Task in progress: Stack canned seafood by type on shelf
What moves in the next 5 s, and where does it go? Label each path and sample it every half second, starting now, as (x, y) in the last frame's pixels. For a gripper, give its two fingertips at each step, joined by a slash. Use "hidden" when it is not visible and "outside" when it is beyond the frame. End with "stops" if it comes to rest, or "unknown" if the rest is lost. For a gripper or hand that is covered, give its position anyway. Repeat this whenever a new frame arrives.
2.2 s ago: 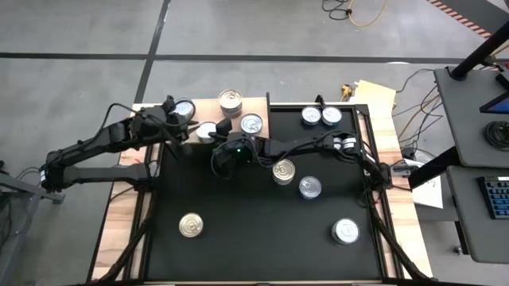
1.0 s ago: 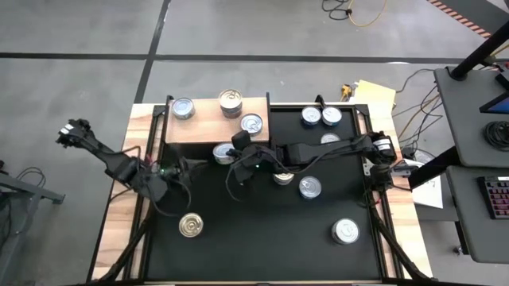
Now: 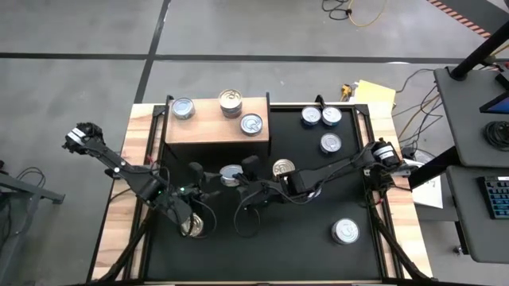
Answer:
silver seafood can: (231, 176) (231, 176) (231, 176) (230, 175) (229, 173) (210, 146) (191, 124) (181, 113) stops
left gripper: (222, 174)/(221, 191) (224, 171)/(224, 188) (225, 170)/(224, 185) (226, 170)/(225, 182) (226, 171)/(224, 180) (205, 146)/(207, 153) (186, 125)/(191, 130) (177, 114)/(182, 119) (176, 111)/(181, 117) stops
right gripper: (232, 176)/(233, 184) (231, 176)/(233, 184) (231, 176)/(233, 184) (230, 175)/(232, 184) (230, 172)/(232, 184) (252, 140)/(253, 157) (260, 118)/(260, 135) (260, 112)/(260, 129) stops

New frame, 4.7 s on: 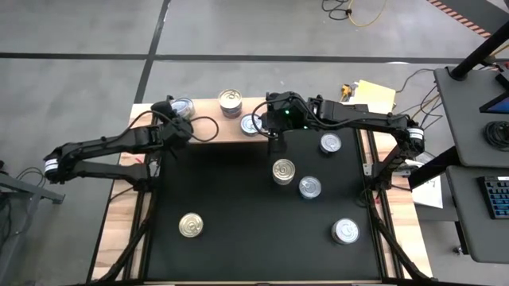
left gripper: (176, 110)/(181, 116) (177, 109)/(181, 115) (177, 109)/(182, 114) (177, 108)/(182, 114) (177, 107)/(182, 113) (175, 106)/(183, 111) (173, 106)/(184, 112) (172, 106)/(184, 112) (170, 103)/(186, 111) (172, 96)/(189, 111) (188, 103)/(200, 123)
right gripper: (261, 114)/(261, 130) (261, 114)/(261, 130) (261, 114)/(261, 130) (261, 114)/(261, 130) (261, 114)/(261, 130) (261, 114)/(261, 130) (261, 114)/(261, 130) (261, 114)/(261, 130) (261, 114)/(261, 130) (262, 114)/(262, 131) (277, 118)/(276, 136)

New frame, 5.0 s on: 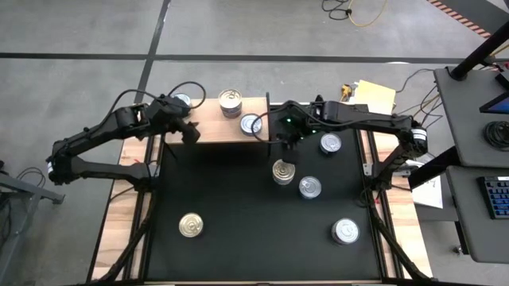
left gripper: (188, 103)/(200, 123) (204, 103)/(213, 112) (201, 112)/(210, 122) (191, 129)/(197, 137) (185, 148)/(191, 154) (190, 171)/(195, 176) (207, 190)/(211, 196) (218, 192)/(222, 201) (224, 194)/(228, 209) (231, 202)/(237, 217) (239, 213)/(246, 225)
right gripper: (277, 118)/(276, 136) (286, 125)/(283, 143) (289, 136)/(285, 153) (294, 150)/(290, 167) (295, 170)/(292, 188) (289, 184)/(291, 202) (287, 182)/(290, 202) (295, 182)/(297, 199) (310, 184)/(309, 199) (322, 197)/(318, 209) (334, 210)/(327, 221)

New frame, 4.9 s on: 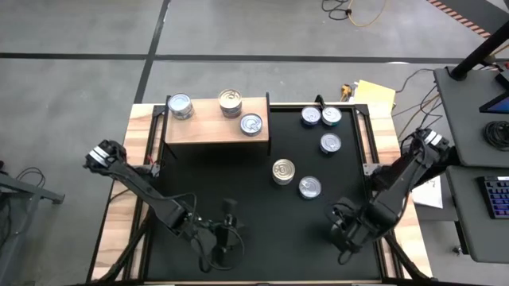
red and white labelled can: hidden hidden (335, 228) (333, 226) (332, 226) (330, 224) (327, 223) (327, 222) (310, 229) stops
silver pull-tab can: hidden hidden (332, 228) (330, 226) (330, 226) (328, 225) (326, 223) (325, 223) (308, 229) stops
left gripper: (238, 211)/(245, 225) (246, 220)/(253, 226) (254, 226)/(259, 230) (254, 227)/(260, 230) (255, 217)/(259, 227) (269, 222)/(272, 231) (285, 229)/(287, 236) (287, 228)/(289, 236) (288, 233)/(289, 241) (291, 226)/(292, 242) (294, 222)/(294, 242)
right gripper: (333, 209)/(327, 219) (335, 216)/(328, 230) (332, 218)/(324, 234) (329, 217)/(321, 233) (335, 218)/(327, 235) (337, 217)/(329, 233) (338, 215)/(330, 231) (341, 212)/(333, 234) (333, 214)/(324, 228) stops

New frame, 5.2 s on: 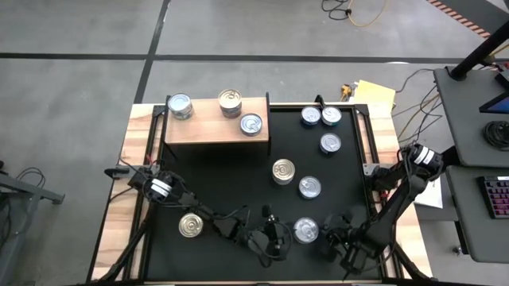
red and white labelled can: (305, 230) (303, 230) (301, 230) (301, 230) (300, 230) (298, 230) (297, 229) (297, 228) (295, 228) (295, 226) (292, 215)
left gripper: (295, 222)/(295, 242) (296, 222)/(296, 242) (297, 222)/(297, 242) (297, 222)/(297, 241) (295, 223)/(296, 240) (293, 223)/(295, 239) (294, 223)/(295, 239) (294, 223)/(296, 239) (293, 222)/(294, 239) (287, 224)/(289, 244) (271, 229)/(272, 247)
right gripper: (329, 216)/(319, 229) (331, 214)/(321, 227) (332, 212)/(322, 226) (332, 210)/(320, 226) (323, 215)/(315, 229) (314, 219)/(311, 233) (310, 221)/(307, 236) (302, 224)/(298, 237) (295, 225)/(293, 237) (295, 225)/(293, 234) (295, 216)/(293, 224)

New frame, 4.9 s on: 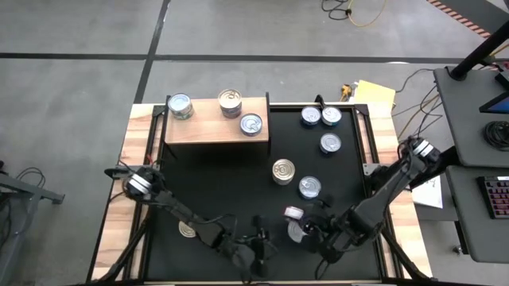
red and white labelled can: (295, 218) (280, 205) (265, 196) (252, 191) (246, 190) (239, 192) (233, 195) (232, 196) (227, 189) (218, 179) (212, 174)
left gripper: (275, 232)/(277, 252) (253, 217)/(253, 229) (236, 202)/(236, 210) (228, 189)/(228, 198) (229, 181)/(231, 196) (235, 180)/(233, 200) (234, 187)/(232, 202) (233, 190)/(231, 202) (227, 183)/(226, 195) (219, 174)/(217, 185) (214, 171)/(208, 178)
right gripper: (297, 219)/(296, 226) (284, 205)/(282, 213) (269, 194)/(268, 202) (255, 185)/(254, 195) (248, 184)/(247, 195) (241, 185)/(240, 197) (237, 189)/(237, 201) (237, 189)/(240, 203) (240, 176)/(241, 196) (241, 169)/(243, 191) (242, 172)/(246, 191)

